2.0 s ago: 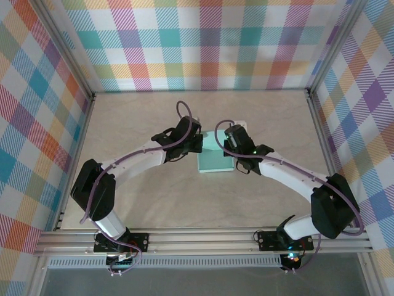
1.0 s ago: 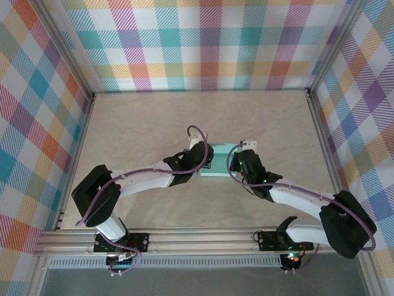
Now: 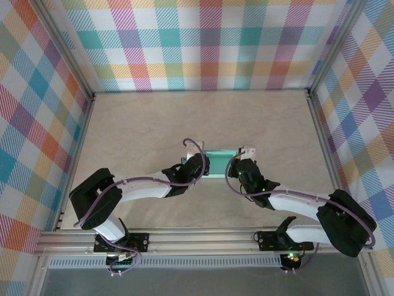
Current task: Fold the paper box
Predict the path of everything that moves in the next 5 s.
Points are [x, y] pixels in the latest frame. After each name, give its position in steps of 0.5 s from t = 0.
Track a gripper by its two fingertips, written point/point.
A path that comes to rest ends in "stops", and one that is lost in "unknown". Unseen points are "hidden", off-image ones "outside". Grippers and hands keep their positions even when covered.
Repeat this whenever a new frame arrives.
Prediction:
robot's left gripper: [202, 155]/[202, 155] [202, 159]/[202, 159] [203, 160]/[203, 160] [203, 160]/[203, 160] [204, 160]/[204, 160] [202, 161]/[207, 162] [194, 164]/[212, 169] [179, 164]/[201, 174] [175, 151]/[197, 151] [192, 167]/[205, 166] [198, 172]/[205, 171]
robot's right gripper: [235, 158]/[235, 158] [235, 160]/[235, 160] [231, 165]/[243, 163] [237, 171]/[256, 166] [233, 143]/[252, 145] [228, 149]/[246, 152] [228, 151]/[245, 154] [228, 155]/[245, 158] [230, 164]/[247, 167] [230, 169]/[245, 171] [230, 168]/[244, 170]

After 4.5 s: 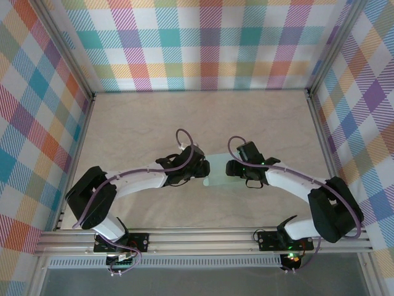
robot's left gripper: [193, 167]/[205, 166] [198, 172]/[205, 171] [195, 173]/[202, 173] [192, 171]/[201, 170] [197, 171]/[205, 170] [197, 171]/[205, 170] [191, 174]/[199, 173] [188, 171]/[198, 169] [194, 169]/[203, 168] stops
robot's right gripper: [230, 169]/[245, 171] [230, 168]/[244, 170] [231, 159]/[245, 163] [235, 160]/[248, 167] [235, 161]/[247, 168] [236, 160]/[248, 168] [233, 161]/[244, 169] [234, 158]/[244, 167] [235, 159]/[245, 168] [234, 159]/[244, 168] [228, 160]/[236, 169]

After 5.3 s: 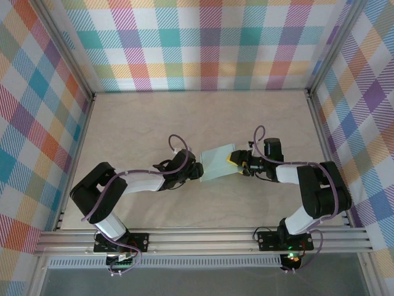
mint green paper box: [219, 163] [218, 160] [217, 158] [217, 154] [218, 152] [221, 149] stops
robot's left gripper: [190, 170]/[199, 168] [184, 173]/[194, 172] [172, 162]/[190, 156] [192, 157]/[199, 147] [183, 151]/[195, 145] [189, 155]/[205, 174] [200, 155]/[208, 172] [202, 151]/[207, 162] [202, 151]/[206, 159] stops
robot's right gripper: [227, 159]/[232, 165] [228, 158]/[230, 162] [228, 155]/[231, 159] [228, 151]/[230, 156] [230, 149]/[231, 154] [234, 146]/[235, 151] stops

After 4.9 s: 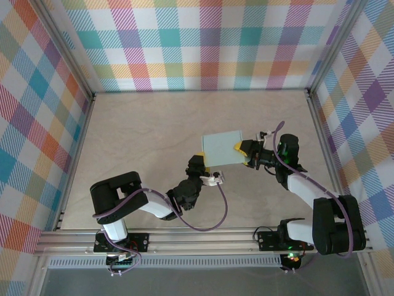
mint green paper box: [223, 149] [215, 147] [209, 161] [208, 175] [205, 180] stops
robot's left gripper: [203, 153]/[205, 158] [195, 154]/[199, 160] [190, 165]/[194, 173] [187, 176]/[190, 184] [185, 181]/[188, 188] [186, 182]/[188, 189] [186, 182]/[188, 189] [186, 181]/[189, 189] [187, 180]/[190, 187] [187, 178]/[191, 187] [184, 171]/[192, 186]
robot's right gripper: [235, 147]/[236, 153] [237, 145]/[241, 155] [243, 156]/[254, 157] [236, 162]/[249, 155] [228, 169]/[233, 159] [225, 169]/[227, 165] [225, 169]/[225, 169] [225, 166]/[225, 166] [226, 167]/[226, 167] [227, 168]/[227, 168] [230, 169]/[230, 169]

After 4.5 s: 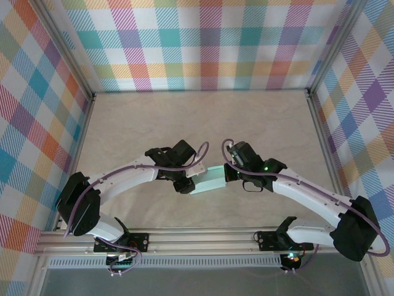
robot's left gripper: [187, 178]/[191, 187] [185, 172]/[192, 186] [179, 170]/[188, 179] [188, 173]/[192, 176] [188, 172]/[189, 173] stops

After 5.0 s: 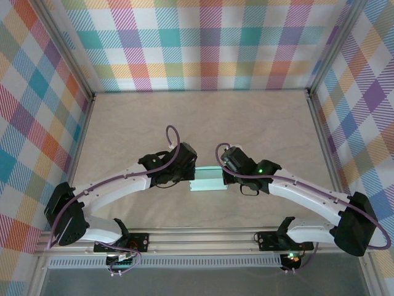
robot's left gripper: [190, 171]/[190, 171] [189, 173]/[189, 173] [189, 176]/[189, 176] [188, 176]/[188, 176] [188, 176]/[188, 176] [181, 178]/[190, 180] [178, 174]/[189, 174] [178, 176]/[186, 174] [180, 177]/[188, 176] [178, 172]/[187, 170] [182, 170]/[188, 169]
robot's right gripper: [228, 170]/[228, 170] [228, 172]/[228, 172] [227, 174]/[227, 174] [223, 176]/[237, 172] [218, 172]/[233, 170] [216, 173]/[231, 172] [215, 173]/[228, 172] [215, 174]/[228, 173] [216, 176]/[230, 175] [216, 176]/[229, 175] [219, 162]/[232, 164]

